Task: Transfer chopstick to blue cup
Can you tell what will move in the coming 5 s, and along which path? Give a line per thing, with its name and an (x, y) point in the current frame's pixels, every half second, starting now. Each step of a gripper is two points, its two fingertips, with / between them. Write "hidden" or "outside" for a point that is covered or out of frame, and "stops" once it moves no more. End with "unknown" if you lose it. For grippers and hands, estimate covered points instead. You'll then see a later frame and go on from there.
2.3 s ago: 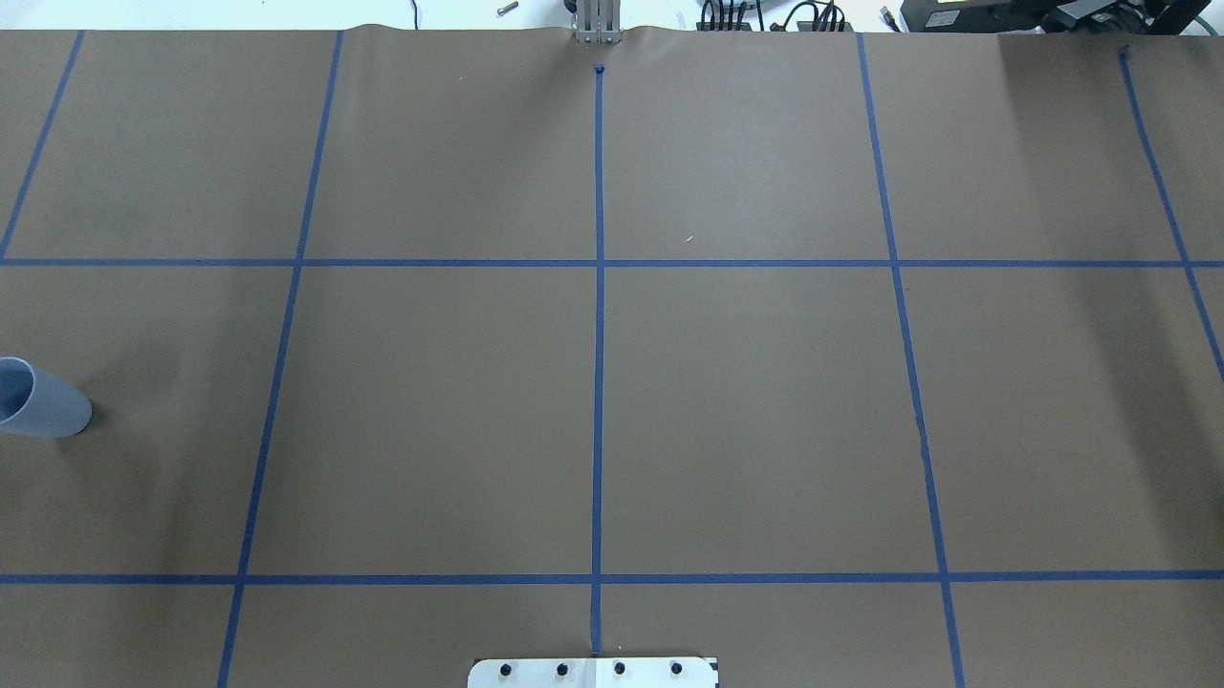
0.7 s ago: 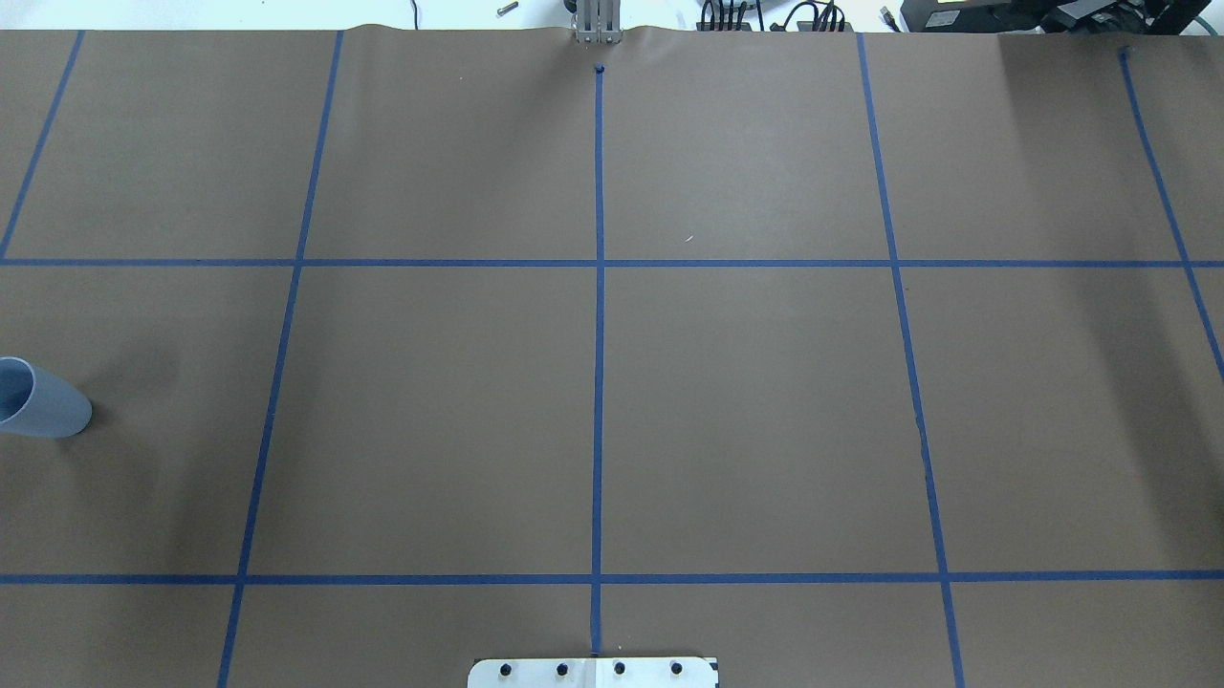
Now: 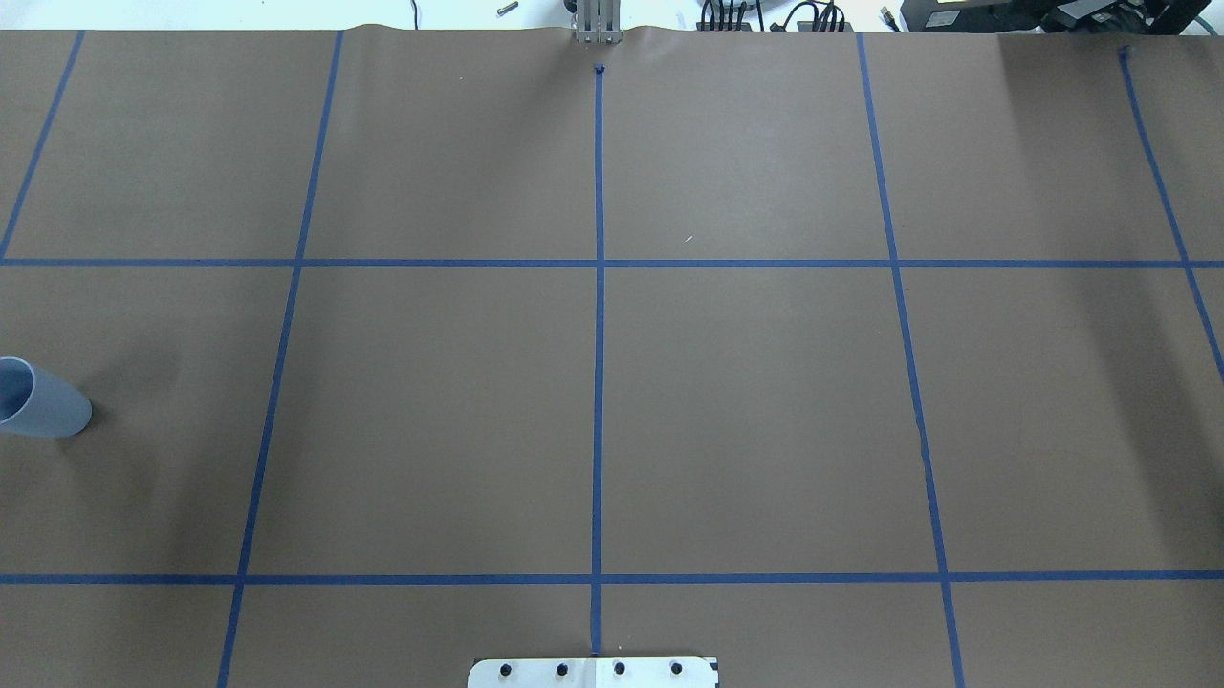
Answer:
blue cup: (38, 398) (38, 398) (38, 398) (38, 398) (38, 398) (38, 398) (42, 395) (97, 344) (183, 272) (396, 247) (582, 229)
robot's left gripper: outside outside outside outside outside outside/(3, 392) outside (34, 359)/(37, 358) (203, 248)/(207, 247) (427, 233)/(430, 231) (548, 239)/(551, 238)

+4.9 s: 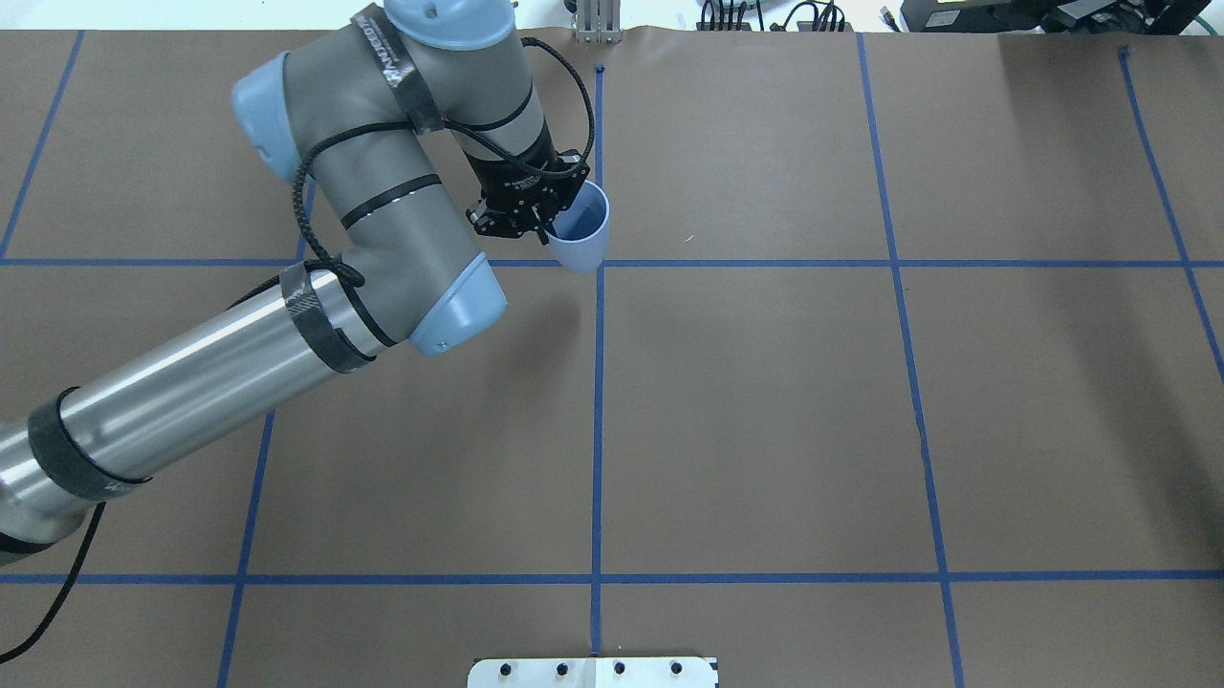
blue cup: (579, 226) (595, 249) (599, 265) stops
robot's left gripper: (539, 236)/(542, 235) (571, 267)/(573, 266) (564, 275)/(568, 273) (538, 268)/(595, 239) (482, 233)/(554, 194) (465, 230)/(539, 191) (448, 239)/(522, 200) stops

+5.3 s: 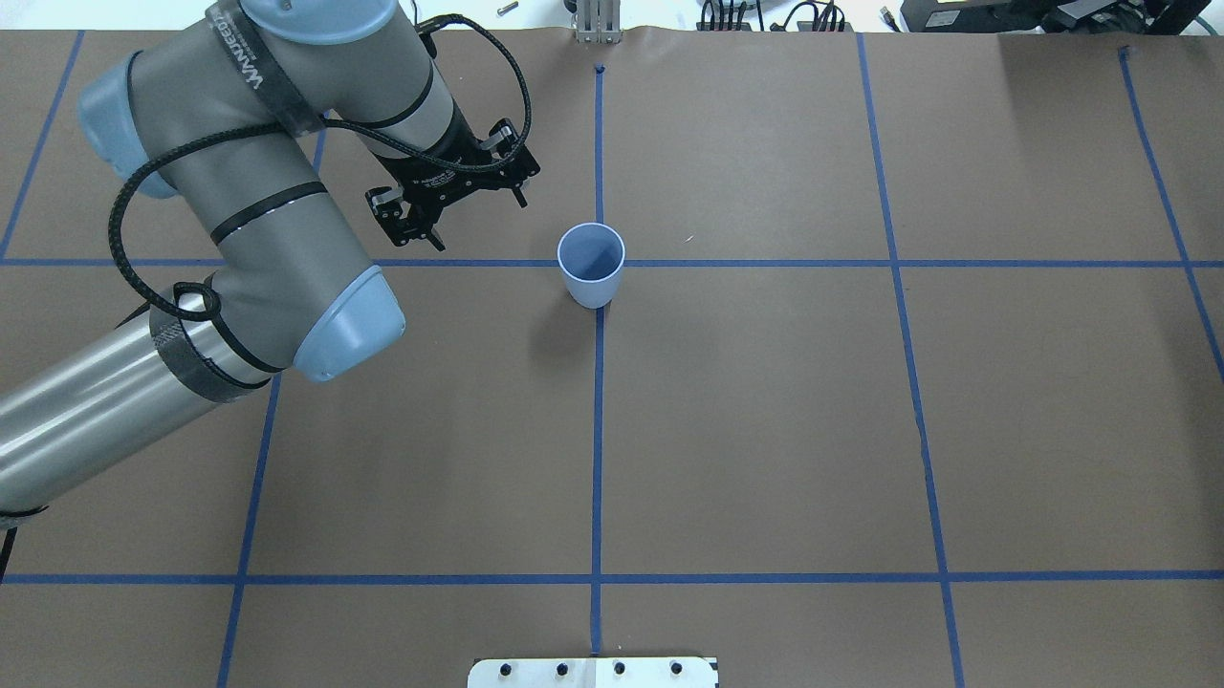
pink chopstick: hidden hidden hidden hidden hidden hidden hidden (1065, 86) (945, 103) (746, 131) (637, 140)
robot's left gripper: (443, 240)/(518, 201) (443, 240)/(518, 201) (439, 242)/(514, 203) (439, 243)/(513, 204) (440, 242)/(515, 203) (434, 242)/(509, 203) (350, 184)/(430, 150) (169, 105)/(258, 94) (16, 81)/(112, 78) outside/(26, 93) outside/(18, 100)
robot's right gripper: outside outside outside outside outside outside outside outside (869, 11)/(878, 13) (720, 58)/(730, 59) (630, 60)/(640, 61)

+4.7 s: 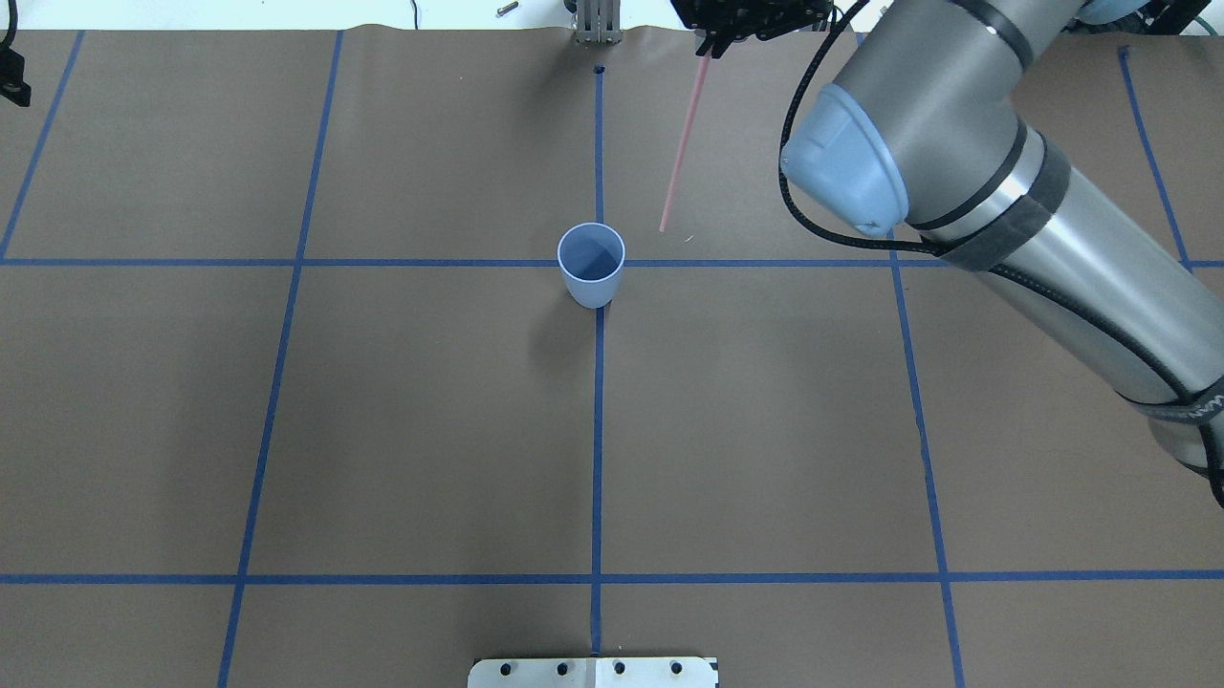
pink chopstick: (685, 140) (621, 140) (590, 163) (586, 193) (593, 211) stops
robot's left gripper: outside/(21, 96) outside/(17, 101) outside/(18, 107) outside/(21, 110) outside/(24, 112) outside/(29, 114) outside/(28, 114) outside/(0, 104) outside outside outside
robot's right gripper: (693, 59)/(702, 61) (613, 62)/(623, 63) (584, 92)/(593, 92) (569, 137)/(577, 137) (586, 159)/(594, 159) (586, 177)/(596, 176) (556, 172)/(628, 167) (657, 117)/(745, 115) (963, 95)/(1059, 78) outside outside

